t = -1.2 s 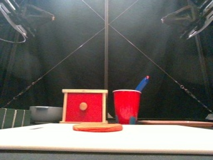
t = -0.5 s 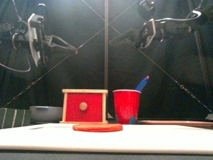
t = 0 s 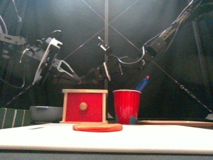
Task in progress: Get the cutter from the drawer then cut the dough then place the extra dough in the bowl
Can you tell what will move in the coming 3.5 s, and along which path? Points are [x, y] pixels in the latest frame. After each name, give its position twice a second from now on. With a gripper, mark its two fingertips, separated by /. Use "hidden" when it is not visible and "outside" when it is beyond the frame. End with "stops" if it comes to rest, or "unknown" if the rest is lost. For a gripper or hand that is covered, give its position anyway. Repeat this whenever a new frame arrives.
left gripper: [81, 80]/[79, 83] [84, 88]/[80, 94] [88, 97]/[81, 106] [90, 103]/[82, 112] [91, 105]/[83, 113] [90, 106]/[84, 113] [89, 106]/[82, 114] [88, 106]/[81, 114]
right gripper: [79, 80]/[80, 82] [79, 84]/[79, 86] [78, 88]/[79, 90] [78, 91]/[79, 92] stops

